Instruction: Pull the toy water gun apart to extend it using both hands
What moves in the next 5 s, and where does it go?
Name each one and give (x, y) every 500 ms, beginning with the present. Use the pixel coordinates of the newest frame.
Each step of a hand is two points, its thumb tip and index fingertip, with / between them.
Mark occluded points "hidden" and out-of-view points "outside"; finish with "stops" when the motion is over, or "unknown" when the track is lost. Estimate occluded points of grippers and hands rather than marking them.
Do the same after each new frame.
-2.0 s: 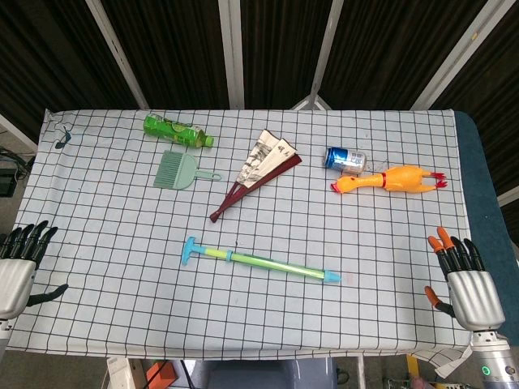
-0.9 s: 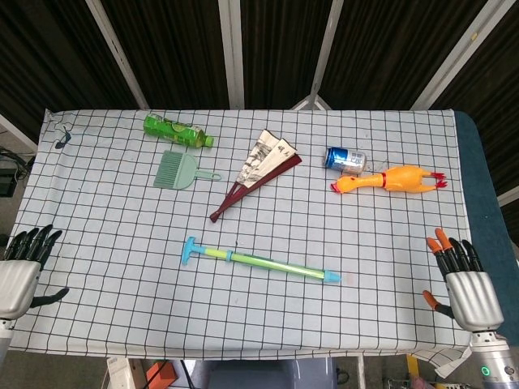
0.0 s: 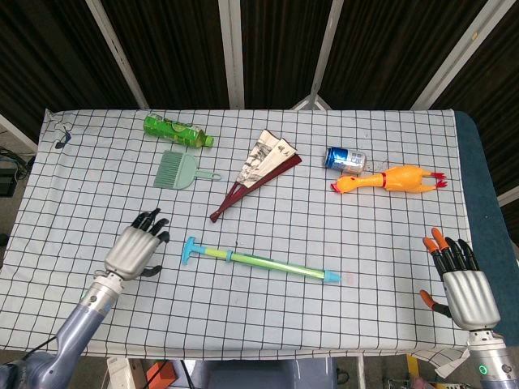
left robot hand: (160, 267)/(167, 240) (199, 265)/(205, 242) (207, 257)/(210, 241) (205, 256)/(208, 241) (203, 256)/(205, 242) (207, 254)/(209, 239) (208, 253)/(211, 238) (208, 252)/(210, 239) (205, 254)/(208, 240) stops
right robot hand: (422, 291)/(425, 239) (421, 291)/(425, 238) (421, 291)/(426, 237) (421, 290)/(426, 237) (421, 290)/(427, 237) (417, 292)/(422, 238) (377, 289)/(377, 243) (334, 285)/(331, 253) (329, 278)/(327, 248) (330, 278)/(328, 251) (326, 279)/(325, 256)

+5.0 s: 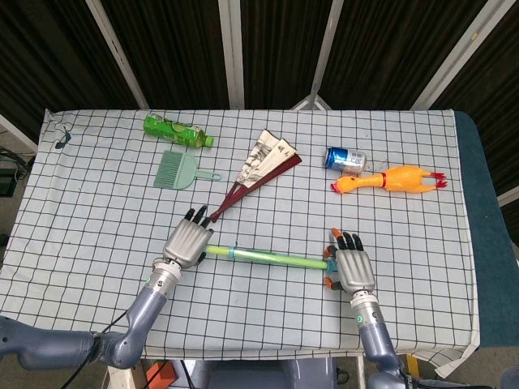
green and blue toy water gun: (264, 257) (263, 259) (264, 258) (270, 256) (275, 256) (280, 254) (280, 254) (282, 254) stops
left robot hand: (204, 254)/(207, 239) (204, 253)/(207, 239) (203, 253)/(205, 239) (196, 254)/(198, 239) (186, 258)/(188, 242) (175, 255)/(176, 241) (168, 255)/(169, 241) (167, 257)/(168, 243) (166, 258)/(166, 243) (165, 262)/(171, 237) (155, 272)/(166, 228)
right robot hand: (326, 279)/(325, 256) (322, 280)/(324, 264) (326, 275)/(328, 260) (342, 272)/(344, 256) (362, 266)/(364, 250) (379, 264)/(382, 248) (385, 263)/(389, 248) (389, 262)/(393, 247) (394, 262)/(397, 247) (395, 264)/(399, 236) (401, 271)/(404, 221)

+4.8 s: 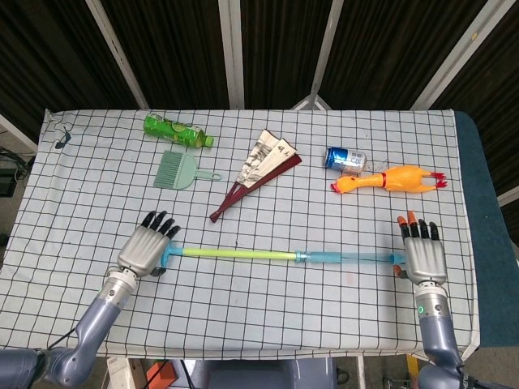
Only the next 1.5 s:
left robot hand: (165, 269)/(178, 228) (140, 277)/(146, 228) (109, 285)/(105, 229) (62, 292)/(44, 233)
right robot hand: (396, 267)/(400, 218) (408, 276)/(411, 226) (427, 286)/(433, 236) (465, 301)/(480, 250)

